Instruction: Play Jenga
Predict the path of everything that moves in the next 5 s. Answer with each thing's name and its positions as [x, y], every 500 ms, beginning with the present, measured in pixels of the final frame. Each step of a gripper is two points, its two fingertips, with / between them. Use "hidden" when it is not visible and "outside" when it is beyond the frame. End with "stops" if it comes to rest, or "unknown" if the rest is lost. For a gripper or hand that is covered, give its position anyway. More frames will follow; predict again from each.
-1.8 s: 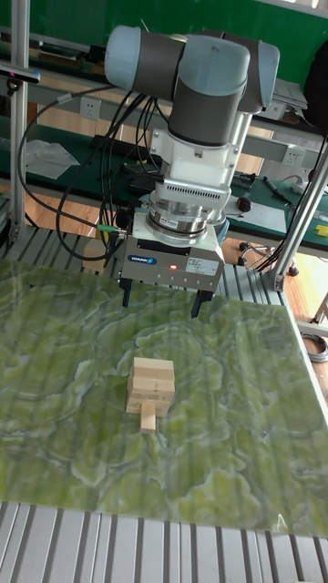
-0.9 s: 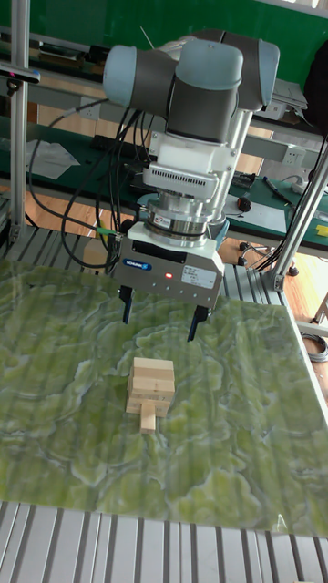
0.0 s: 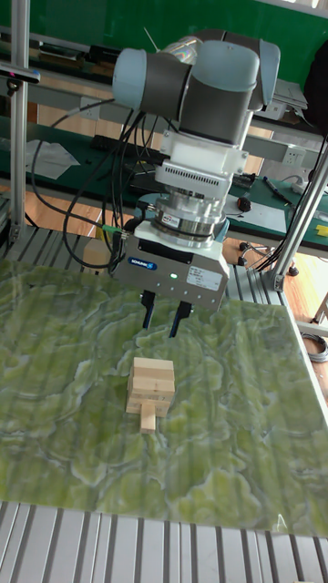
black two-finger gripper: [146, 328]/[172, 337] [155, 320]/[170, 324] [163, 314]/[169, 315] [158, 316]/[164, 318] [158, 318]/[164, 320] [159, 320]/[165, 321] [154, 321]/[161, 323] [152, 322]/[159, 324] [153, 324]/[159, 325] [154, 326]/[161, 328] [156, 328]/[162, 330]

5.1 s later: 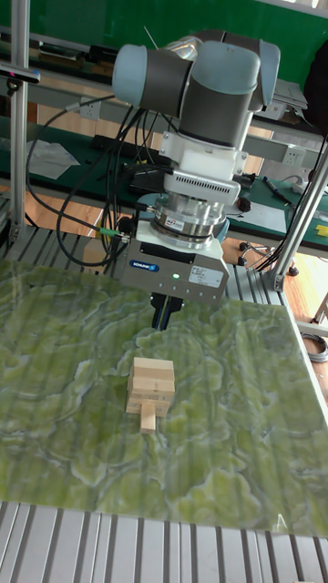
black two-finger gripper: [156, 328]/[162, 330] [157, 329]/[164, 330] [159, 329]/[165, 331] [160, 330]/[167, 331] [159, 358]/[166, 360] [158, 387]/[164, 388] [153, 402]/[163, 403] [148, 413]/[161, 415] [143, 424]/[159, 427] [137, 419]/[161, 423] [135, 416]/[163, 421]

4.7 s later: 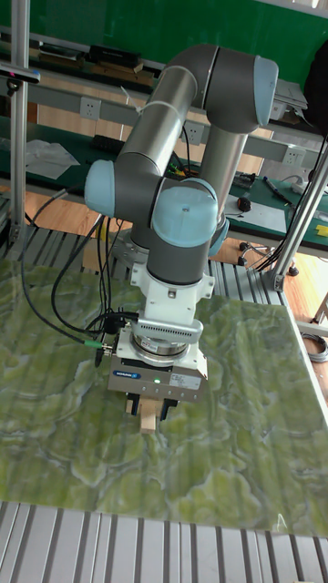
black two-finger gripper: [134, 415]/[162, 420] [135, 417]/[163, 421] [136, 419]/[163, 423] [134, 421]/[162, 425] [132, 424]/[160, 427] [134, 425]/[159, 428] [137, 426]/[158, 429] [140, 427]/[157, 429] stops

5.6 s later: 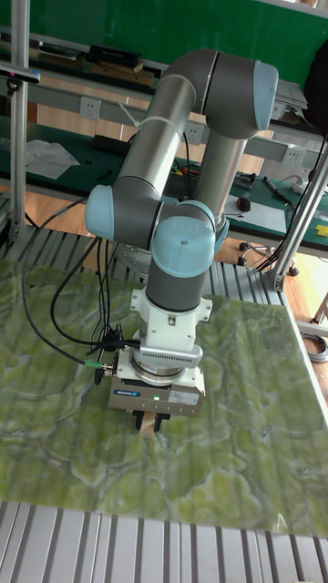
wooden Jenga block: [149, 419] [148, 419] [148, 419] [148, 420] [148, 423] [149, 426] [149, 429] [149, 432] [149, 435] [148, 439] [148, 441]
black two-finger gripper: [138, 429]/[156, 432] [138, 430]/[156, 432] [138, 430]/[155, 432] [138, 430]/[155, 433] [138, 434]/[155, 436] [138, 437]/[155, 439] [138, 440]/[155, 443] [138, 444]/[156, 446] [138, 447]/[156, 450] [138, 450]/[156, 453] [137, 453]/[155, 455]

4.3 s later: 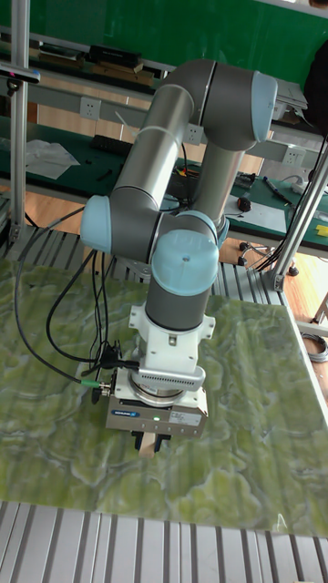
wooden Jenga block: [149, 437] [148, 440] [147, 443] [147, 446] [146, 450] [144, 453] [142, 453] [142, 453] [139, 452] [135, 450] [121, 439]
black two-finger gripper: [138, 449]/[156, 452] [137, 452]/[155, 454] [137, 455]/[155, 457] [136, 457]/[155, 460] [135, 462]/[153, 465] [133, 465]/[152, 468] [131, 465]/[150, 467] [131, 465]/[150, 467] [128, 464]/[147, 466] [124, 462]/[143, 464] [111, 451]/[130, 453]

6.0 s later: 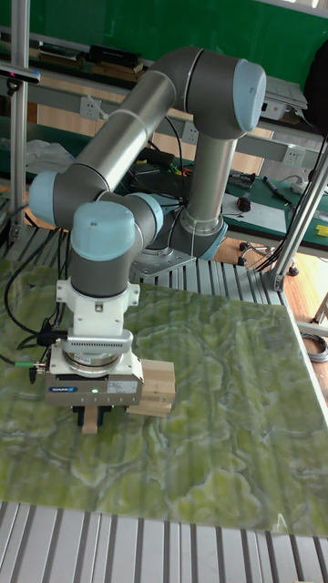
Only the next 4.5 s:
wooden Jenga block: [91, 414] [83, 403] [78, 395] [75, 389] [74, 387] [74, 386] stops
black two-finger gripper: [80, 425]/[99, 426] [73, 414]/[91, 415] [68, 406]/[86, 407] [66, 399]/[83, 400] [65, 397]/[82, 399] [64, 396]/[82, 398] stops

